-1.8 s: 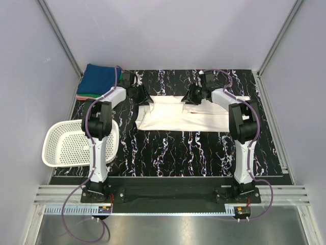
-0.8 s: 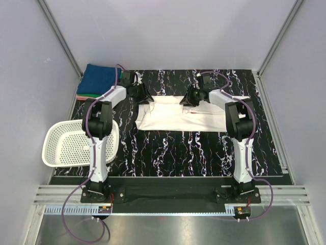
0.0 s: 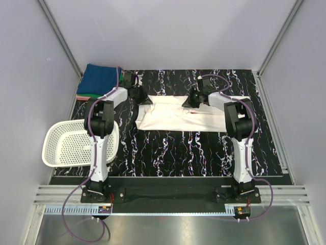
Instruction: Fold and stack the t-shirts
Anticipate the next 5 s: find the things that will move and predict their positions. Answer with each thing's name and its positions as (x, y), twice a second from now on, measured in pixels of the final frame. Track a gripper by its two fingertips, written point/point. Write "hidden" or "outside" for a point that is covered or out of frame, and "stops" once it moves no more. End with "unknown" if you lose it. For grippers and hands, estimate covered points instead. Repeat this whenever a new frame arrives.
white t-shirt with red print: (193, 114) (193, 114) (193, 114) (193, 114) (193, 114) (193, 114) (193, 114) (193, 114) (196, 111) (198, 109) (199, 107)
robot's left gripper: (152, 103)/(152, 103) (151, 103)/(151, 103) (150, 103)/(150, 103) (145, 100)/(148, 98) (155, 117)/(159, 116) (148, 117)/(154, 116) (146, 131)/(153, 129) (144, 127)/(148, 127) (148, 118)/(150, 118) (145, 92)/(150, 90) (153, 102)/(158, 101)
robot's right gripper: (183, 106)/(183, 106) (185, 106)/(185, 106) (186, 106)/(186, 106) (185, 104)/(188, 106) (185, 109)/(186, 110) (187, 112)/(189, 113) (191, 114)/(193, 115) (194, 99)/(194, 99) (205, 99)/(205, 99) (218, 106)/(218, 106) (212, 113)/(212, 113)

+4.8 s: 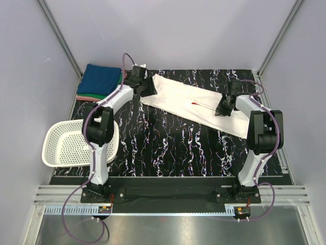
white t-shirt with red print: (199, 107) (199, 107) (199, 107) (199, 107) (198, 109) (197, 111) (195, 114) (193, 119) stops
robot's left gripper: (152, 94)/(156, 93) (148, 102)/(152, 101) (145, 99)/(150, 98) (145, 94)/(151, 92) (149, 100)/(155, 98) (143, 100)/(148, 98) (143, 97)/(149, 95) (146, 102)/(152, 100) (149, 105)/(154, 102) (160, 101)/(165, 98) (158, 107)/(163, 104)
robot's right gripper: (215, 114)/(216, 114) (210, 119)/(211, 119) (198, 132)/(198, 132) (204, 99)/(205, 100) (220, 107)/(221, 107) (221, 110)/(222, 111) (211, 124)/(212, 125) (205, 108)/(207, 109) (207, 115)/(209, 116) stops

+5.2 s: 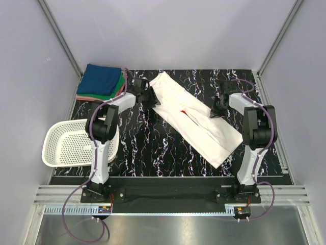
white t-shirt with red print: (193, 119) (190, 121) (189, 122) (188, 123) (186, 121) (183, 119) (181, 120) (180, 121) (180, 121) (179, 122) (178, 122)
robot's left gripper: (155, 106)/(160, 103) (154, 97)/(159, 94) (153, 97)/(159, 94) (159, 101)/(165, 98) (158, 102)/(163, 100) (155, 103)/(161, 101) (150, 92)/(157, 90) (153, 110)/(159, 108) (152, 111)/(158, 109) (149, 104)/(155, 102) (141, 106)/(148, 104)
robot's right gripper: (211, 117)/(211, 117) (207, 123)/(207, 123) (197, 124)/(198, 125) (206, 126)/(207, 127) (207, 128)/(209, 129) (206, 133)/(207, 133) (197, 138)/(198, 138) (204, 140)/(206, 141) (202, 134)/(203, 135) (198, 144)/(201, 145) (193, 134)/(197, 136)

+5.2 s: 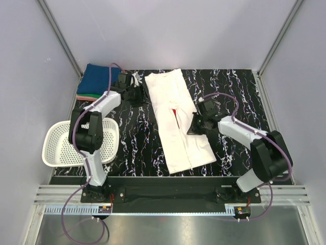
white t-shirt with red print: (178, 122) (178, 122) (178, 122) (178, 122) (178, 122) (178, 122) (178, 122) (177, 122) (175, 121) (171, 121) (171, 121)
robot's left gripper: (145, 105)/(151, 103) (150, 110)/(156, 108) (148, 114)/(154, 111) (150, 115)/(156, 112) (154, 114)/(154, 113) (149, 112)/(153, 111) (153, 120)/(159, 118) (156, 121)/(156, 121) (150, 117)/(150, 117) (141, 122)/(146, 121) (141, 152)/(149, 151)
robot's right gripper: (188, 133)/(188, 133) (187, 112)/(187, 112) (183, 101)/(183, 101) (184, 99)/(184, 99) (203, 104)/(203, 104) (205, 112)/(205, 112) (205, 115)/(205, 115) (206, 115)/(206, 116) (203, 128)/(205, 129) (193, 153)/(201, 156) (197, 158)/(205, 161)

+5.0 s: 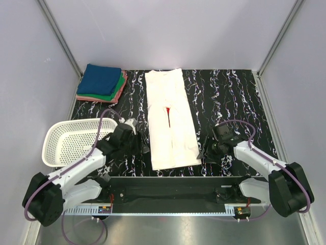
white t-shirt with red print: (171, 121) (171, 121) (171, 121) (171, 121) (171, 121) (171, 123) (170, 121) (169, 112) (169, 106) (169, 104) (169, 103)
robot's left gripper: (141, 150)/(149, 149) (144, 163)/(152, 161) (148, 162)/(156, 160) (152, 165)/(156, 164) (153, 167)/(153, 167) (152, 168)/(152, 168) (153, 161)/(153, 161) (148, 141)/(148, 141) (148, 119)/(148, 119) (147, 108)/(147, 108) (147, 106)/(147, 106)
robot's right gripper: (197, 158)/(205, 161) (199, 162)/(202, 163) (201, 163)/(201, 163) (201, 163)/(201, 163) (201, 163)/(201, 163) (201, 164)/(201, 164) (202, 155)/(202, 155) (196, 132)/(196, 132) (195, 112)/(195, 112) (192, 103)/(192, 103) (190, 97)/(190, 97)

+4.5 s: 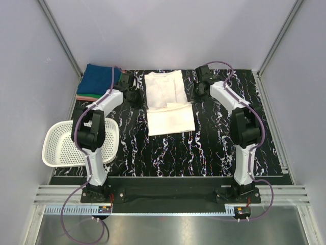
robot's left gripper: (147, 108)/(147, 108) (147, 106)/(147, 106) (147, 106)/(147, 106) (146, 105)/(147, 105) (142, 106)/(146, 104) (151, 106)/(154, 105) (146, 109)/(150, 107) (145, 125)/(150, 123) (148, 133)/(154, 131) (148, 132)/(153, 128) (149, 132)/(153, 128)
robot's right gripper: (192, 102)/(192, 102) (190, 97)/(190, 97) (190, 100)/(190, 100) (189, 97)/(189, 97) (189, 97)/(192, 98) (187, 99)/(188, 99) (184, 101)/(188, 102) (189, 115)/(197, 117) (191, 123)/(197, 125) (191, 123)/(197, 126) (190, 124)/(195, 127)

